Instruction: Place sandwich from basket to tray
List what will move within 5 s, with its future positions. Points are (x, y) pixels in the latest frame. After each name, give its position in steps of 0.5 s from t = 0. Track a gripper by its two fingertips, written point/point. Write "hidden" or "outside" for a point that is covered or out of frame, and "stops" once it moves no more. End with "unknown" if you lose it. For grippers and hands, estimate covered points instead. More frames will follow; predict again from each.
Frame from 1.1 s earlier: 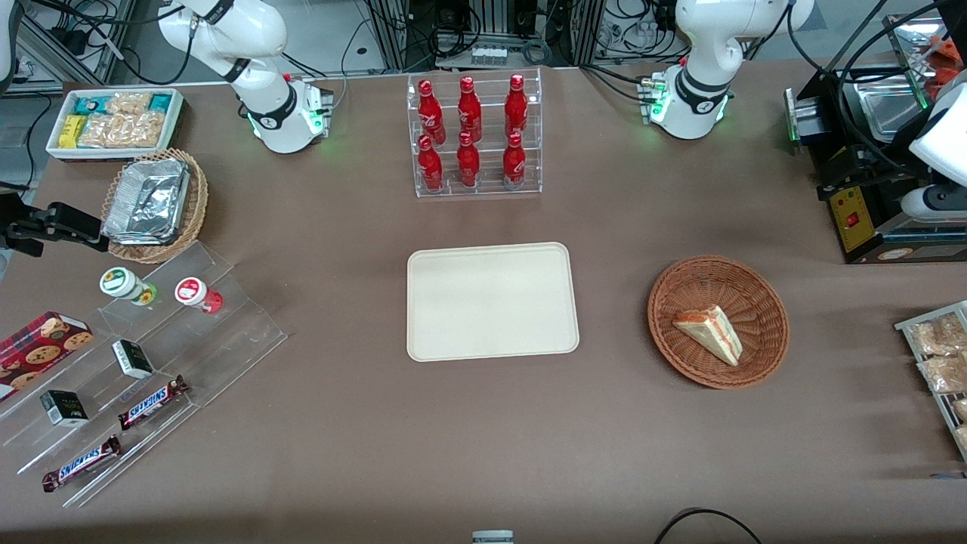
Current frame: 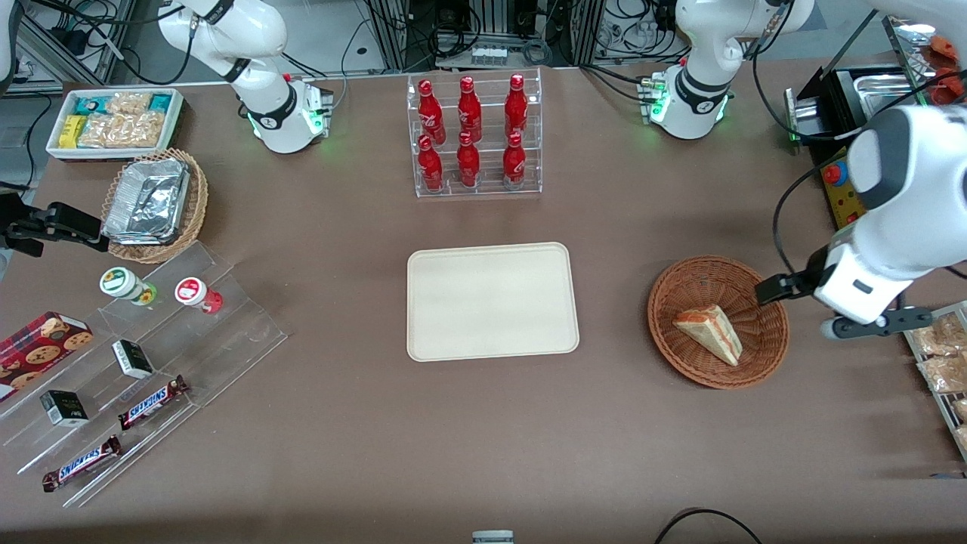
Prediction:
triangular sandwich: (712, 332) (712, 332) (712, 332) (712, 332) (712, 334) (712, 338) (693, 325) (627, 316) (571, 312) (521, 309) (487, 307)
gripper: (762, 301)/(814, 293) (724, 328)/(762, 306) (709, 333)/(741, 309) (703, 330)/(733, 306) (699, 331)/(728, 309) (709, 333)/(719, 324) (697, 318)/(704, 314) (624, 293)/(631, 291) (537, 283)/(545, 282) (491, 284)/(498, 284) (481, 286)/(488, 286)

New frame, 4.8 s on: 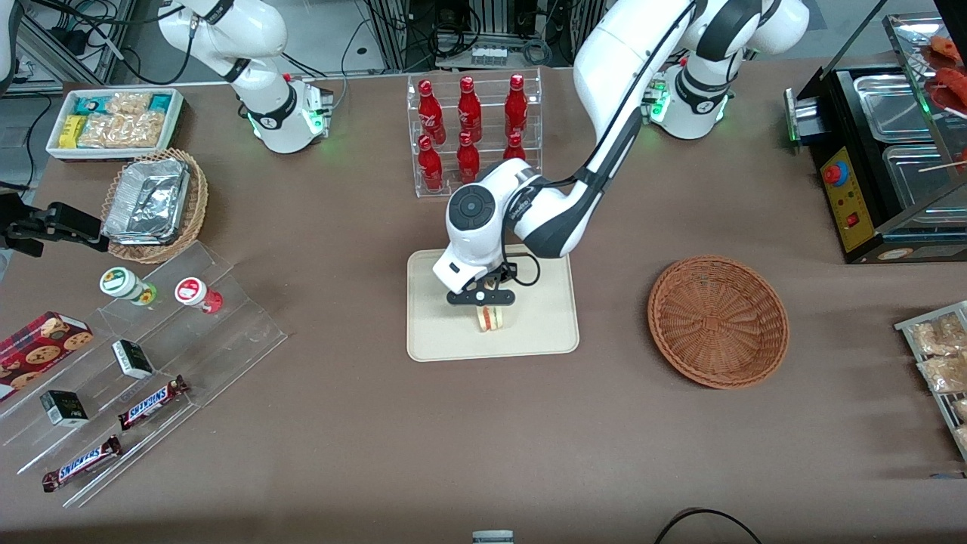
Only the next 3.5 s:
gripper: (483, 285)/(490, 285) (476, 287)/(492, 287) (475, 289)/(517, 286) (559, 274)/(610, 263) (678, 248)/(735, 240) (775, 223)/(833, 221) (807, 214)/(865, 212) (805, 219)/(867, 218)

